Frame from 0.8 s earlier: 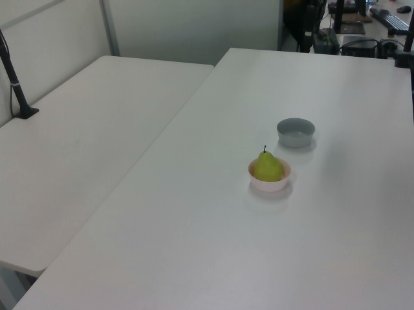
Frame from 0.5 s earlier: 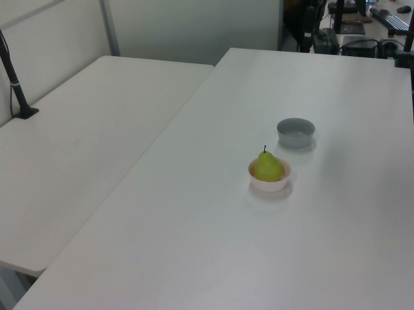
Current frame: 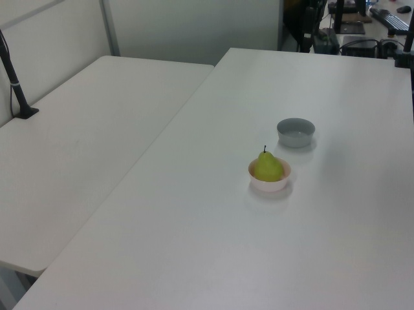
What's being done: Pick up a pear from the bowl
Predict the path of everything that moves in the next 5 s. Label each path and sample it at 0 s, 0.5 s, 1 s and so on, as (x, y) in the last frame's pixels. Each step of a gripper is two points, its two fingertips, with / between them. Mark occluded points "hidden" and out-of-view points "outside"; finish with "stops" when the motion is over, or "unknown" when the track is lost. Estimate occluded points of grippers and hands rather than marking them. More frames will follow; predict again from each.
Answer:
green pear: (268, 167) (268, 167) (268, 167) (268, 167) (268, 167) (268, 167) (268, 167) (268, 166) (267, 158) (268, 129) (278, 82)
gripper: (313, 36)/(306, 46) (310, 40)/(306, 51) (296, 61)/(301, 73) (289, 86)/(299, 99) (276, 124)/(279, 140) (269, 140)/(271, 156) (267, 153)/(271, 171) (265, 162)/(268, 174) (264, 158)/(266, 169) (266, 124)/(267, 135) (277, 81)/(276, 90)

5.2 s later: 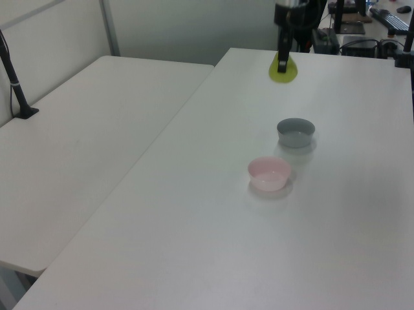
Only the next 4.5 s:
green pear: (283, 67) (297, 44) (305, 46) (302, 68) (300, 90) (299, 97) stops
gripper: (283, 64)/(281, 73) (297, 39)/(295, 47) (307, 37)/(307, 44) (303, 66)/(302, 73) (300, 88)/(299, 97) (300, 94)/(298, 102) (305, 69)/(301, 81) (317, 34)/(312, 44) (328, 20)/(321, 28) (320, 27)/(314, 36)

